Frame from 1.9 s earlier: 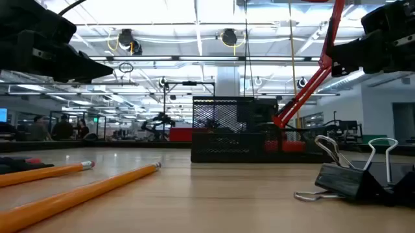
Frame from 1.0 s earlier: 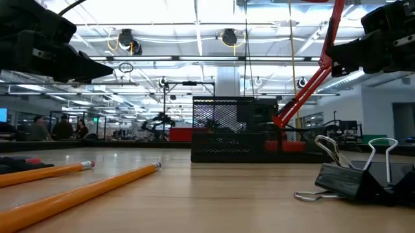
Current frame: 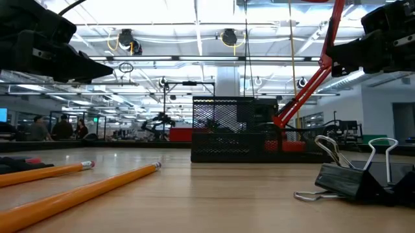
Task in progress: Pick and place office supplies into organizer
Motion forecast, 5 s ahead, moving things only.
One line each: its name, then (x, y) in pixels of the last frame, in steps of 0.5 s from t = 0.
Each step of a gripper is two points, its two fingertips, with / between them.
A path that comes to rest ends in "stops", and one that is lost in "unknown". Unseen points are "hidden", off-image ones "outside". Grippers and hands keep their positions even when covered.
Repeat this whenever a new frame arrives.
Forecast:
robot's left gripper: (112, 71)/(110, 70) (112, 71)/(110, 70) (112, 71)/(110, 70) (112, 71)/(110, 70) (113, 68)/(111, 66) (115, 51)/(113, 48) (117, 48)/(115, 46) stops
robot's right gripper: (328, 55)/(328, 55) (328, 55)/(328, 55) (328, 55)/(328, 55) (328, 55)/(328, 55) (328, 55)/(328, 55) (326, 49)/(326, 49) (324, 27)/(323, 28) (341, 30)/(326, 36) (396, 85)/(347, 93) outside/(368, 127) outside/(372, 166)

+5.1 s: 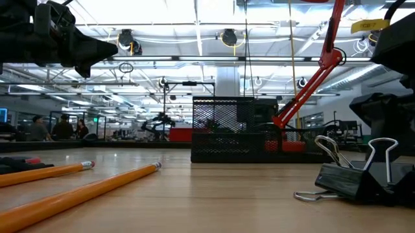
yellow eraser: hidden hidden hidden (361, 139) (310, 132) (259, 125) (227, 131) (224, 153) stops
robot's right gripper: outside/(371, 170) outside/(393, 184) (398, 164)/(384, 161) (348, 92)/(338, 93) (258, 61)/(255, 61) (226, 94)/(225, 92) (223, 115)/(223, 113) (223, 114)/(222, 110) (278, 49)/(263, 47) outside/(364, 70) (395, 73)/(353, 79)

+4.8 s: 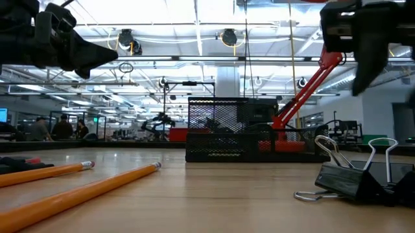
black binder clip: (382, 172) (382, 172) (382, 172) (382, 172) (382, 172) (382, 173) (351, 139) (321, 105) (257, 63) (235, 116) (226, 139)
robot's right gripper: (381, 82)/(342, 75) (411, 84)/(378, 100) (368, 88)/(357, 106) (385, 118)/(373, 134) (380, 126)/(369, 141) (381, 142)/(369, 157) (375, 133)/(364, 149) (365, 129)/(364, 130) (263, 56)/(263, 56) (236, 109)/(236, 109) (234, 122)/(234, 121)

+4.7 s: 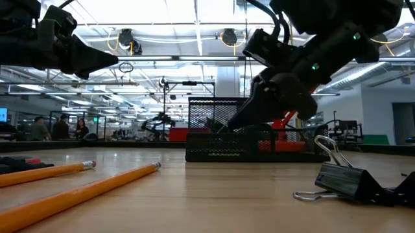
black binder clip: (407, 190) (407, 190) (407, 190) (407, 190) (407, 190) (407, 190) (407, 190) (406, 189) (405, 188) (341, 165) (277, 142)
black binder clip: (346, 180) (346, 180) (346, 180) (346, 180) (346, 180) (346, 180) (346, 180) (346, 180) (346, 180) (340, 180) (334, 180)
robot's left gripper: (118, 61)/(118, 60) (118, 64)/(118, 63) (119, 62)/(118, 61) (118, 62)/(118, 60) (117, 74)/(115, 73) (117, 69)/(116, 68) stops
robot's right gripper: (234, 120)/(234, 120) (234, 120)/(234, 118) (249, 44)/(244, 49) (286, 49)/(285, 50) outside/(386, 47) outside/(400, 52) outside/(367, 105) outside/(401, 121) outside (324, 38)/(324, 38) (229, 60)/(229, 60)

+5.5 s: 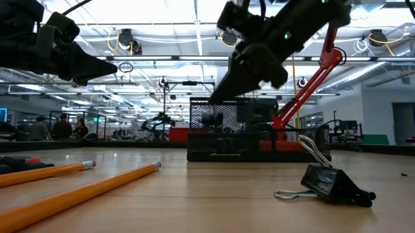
black binder clip: (213, 120) (212, 139) (212, 144) stops
black binder clip: (327, 181) (327, 181) (327, 181) (327, 181) (327, 181) (327, 181) (327, 181) (302, 175) (242, 123) (222, 114) (226, 135)
robot's left gripper: (117, 71)/(116, 69) (117, 73)/(116, 72) (117, 75)/(116, 73) (117, 74)/(116, 73) (116, 81)/(115, 80) stops
robot's right gripper: (216, 98)/(216, 98) (215, 102)/(216, 101) (235, 71)/(229, 72) (303, 30)/(272, 43) (311, 46)/(278, 60) (310, 112)/(275, 118) (330, 141)/(299, 145) (289, 115)/(288, 115) (215, 72)/(215, 72) (221, 98)/(221, 98) (220, 111)/(220, 110)

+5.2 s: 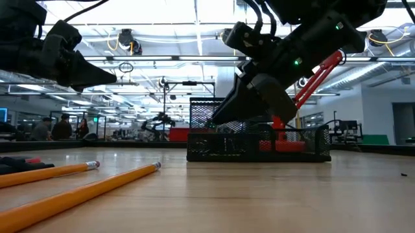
orange pencil with pink eraser: (47, 173) (47, 173) (47, 173) (47, 173) (48, 173) (48, 173) (48, 173) (48, 173) (48, 173) (50, 174) (58, 177)
robot's left gripper: (116, 81)/(116, 80) (116, 80)/(116, 79) (112, 83)/(111, 82) (116, 67)/(114, 66) (55, 9)/(49, 3) outside (44, 114)/(46, 114) (105, 124)/(123, 118) (76, 126)/(102, 120) (64, 165)/(91, 163) (47, 205)/(73, 210)
robot's right gripper: (220, 111)/(220, 108) (217, 66)/(217, 63) (253, 27)/(253, 27) (285, 36)/(285, 36) (323, 35)/(323, 35) (327, 25)/(327, 25) (331, 29)/(331, 29) stops

